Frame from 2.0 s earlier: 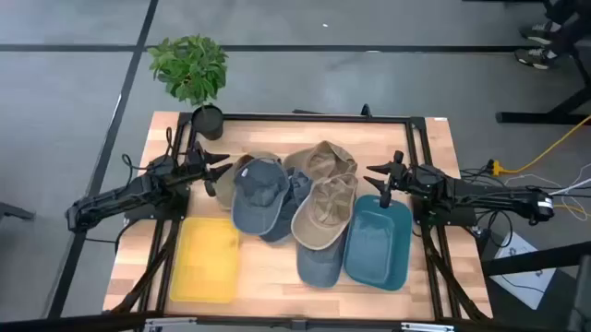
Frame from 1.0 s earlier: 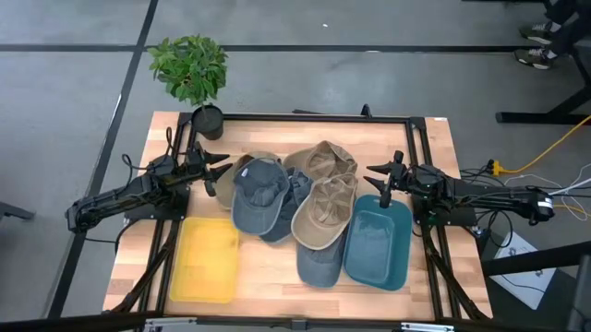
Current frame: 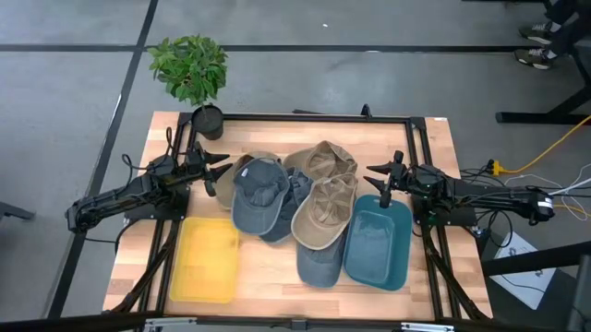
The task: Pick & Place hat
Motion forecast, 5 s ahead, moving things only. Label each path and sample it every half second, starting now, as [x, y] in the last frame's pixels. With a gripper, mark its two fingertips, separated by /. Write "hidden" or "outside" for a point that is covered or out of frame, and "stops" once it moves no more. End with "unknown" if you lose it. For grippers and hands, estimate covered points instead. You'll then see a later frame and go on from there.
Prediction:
robot's right gripper: [363, 178]/[367, 169] [363, 178]/[367, 169] [365, 173]/[369, 165] [364, 161]/[368, 152] [319, 162]/[323, 151] [317, 196]/[318, 184] [348, 239]/[344, 227] [333, 213]/[333, 203] [319, 188]/[318, 174] [322, 188]/[322, 176] [321, 176]/[322, 175]

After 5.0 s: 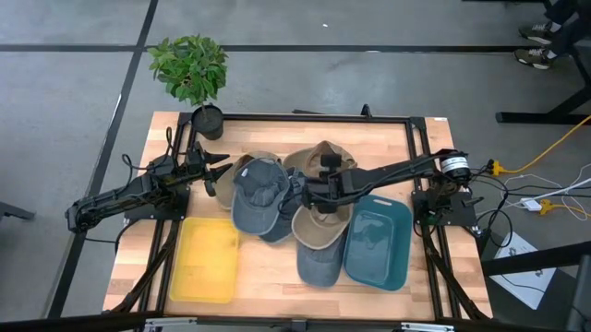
tan baseball cap: [324, 210] [314, 188] [303, 197] [291, 201] [280, 209] [274, 208] [274, 211] [268, 206] [264, 191] [260, 187] [257, 187]
robot's left gripper: [230, 157]/[233, 164] [230, 157]/[233, 164] [230, 156]/[233, 164] [233, 175]/[232, 184] [236, 180]/[233, 197] [250, 189]/[246, 206] [261, 201]/[257, 215] [251, 217]/[251, 218] [257, 189]/[257, 190] [261, 173]/[260, 174] [262, 174]/[262, 175]
robot's right gripper: [321, 176]/[322, 175] [309, 158]/[309, 158] [301, 174]/[301, 174] [288, 191]/[288, 191] [279, 199]/[279, 198] [275, 201]/[275, 200] [271, 200]/[271, 199] [279, 189]/[279, 186] [284, 179]/[288, 164] [265, 191]/[271, 171] [264, 184]/[268, 171]

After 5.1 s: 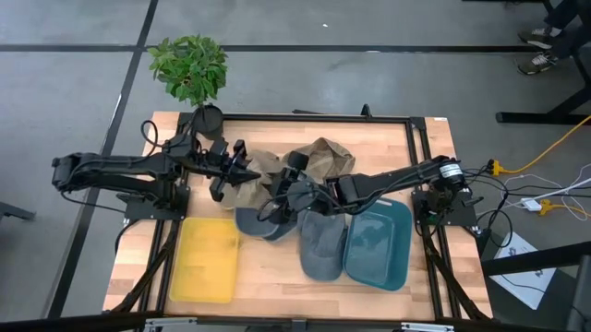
tan baseball cap: [256, 187] [268, 196] [281, 204] [289, 211] [290, 212] [287, 209] [275, 195] [266, 184] [272, 181] [282, 177] [281, 176]
robot's left gripper: [261, 173]/[261, 174] [259, 183]/[256, 190] [261, 194]/[259, 203] [266, 201]/[267, 205] [271, 205]/[270, 208] [275, 198]/[275, 199] [268, 180]/[268, 180] [266, 169]/[266, 169] [281, 156]/[282, 157] [282, 156]/[282, 156] [277, 161]/[277, 161]
robot's right gripper: [265, 182]/[268, 174] [277, 188]/[278, 187] [285, 204]/[285, 203] [283, 206]/[283, 205] [282, 207]/[282, 206] [282, 209]/[282, 206] [287, 196]/[289, 187] [272, 188]/[276, 177] [274, 181]/[278, 171] [278, 168]/[283, 159] [283, 167]/[288, 158]

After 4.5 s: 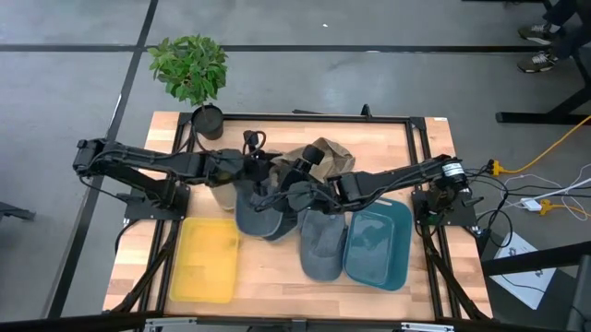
tan baseball cap: [282, 177] [281, 176] [280, 176] [292, 182] [325, 199] [358, 218] [364, 229] [367, 232] [373, 236] stops
robot's left gripper: [282, 156]/[282, 156] [277, 161]/[277, 161] [276, 160]/[277, 162] [268, 160]/[268, 170] [259, 160]/[259, 172] stops
robot's right gripper: [278, 168]/[283, 159] [283, 167]/[288, 158] [286, 167]/[286, 166] [302, 171]/[302, 171] [344, 185]/[344, 185] [370, 205]/[370, 205] [379, 218]/[379, 218] [378, 228]/[378, 228] [390, 235]/[391, 235] [397, 238]/[399, 236] [398, 237]/[399, 235]

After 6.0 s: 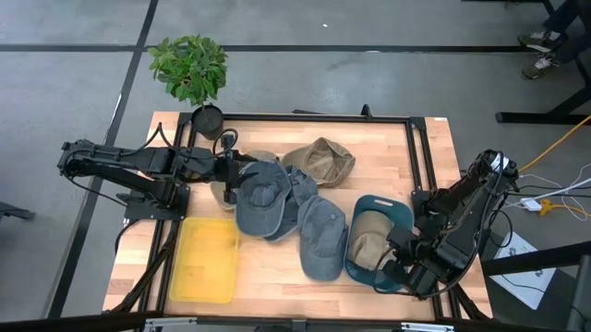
robot's left gripper: [258, 162]/[259, 172] [258, 162]/[259, 172] [257, 159]/[258, 169] [256, 159]/[257, 169] [256, 159]/[257, 169] [259, 151]/[260, 161] [267, 175]/[266, 186] [268, 230]/[263, 240] [265, 242]/[260, 250] [268, 234]/[265, 242] [268, 232]/[266, 240]
robot's right gripper: [394, 247]/[395, 245] [377, 231]/[378, 229] [362, 216]/[370, 203] [358, 205]/[366, 189] [358, 204]/[366, 188] [356, 184]/[365, 169] [350, 195]/[359, 180] [327, 229]/[334, 212] [324, 233]/[330, 216] stops

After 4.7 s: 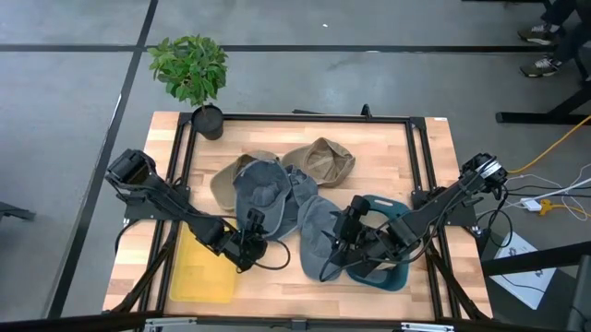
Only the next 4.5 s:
blue baseball cap: [261, 198] [261, 198] [261, 198] [261, 198] [261, 198] [261, 199] [261, 205] [260, 210] [258, 216] [262, 209]
robot's left gripper: [268, 232]/[266, 240] [268, 232]/[266, 241] [264, 193]/[264, 202] [253, 164]/[254, 173] [245, 159]/[247, 167] [247, 166]/[247, 166] [246, 156]/[246, 156] [250, 171]/[250, 171] [256, 189]/[256, 189] [256, 184]/[256, 184]
robot's right gripper: [323, 231]/[330, 214] [322, 231]/[329, 214] [320, 216]/[327, 199] [320, 199]/[327, 183] [320, 199]/[328, 183] [320, 199]/[329, 183] [316, 200]/[323, 184] [293, 210]/[297, 191] [285, 226]/[281, 207] [279, 213]/[278, 193]

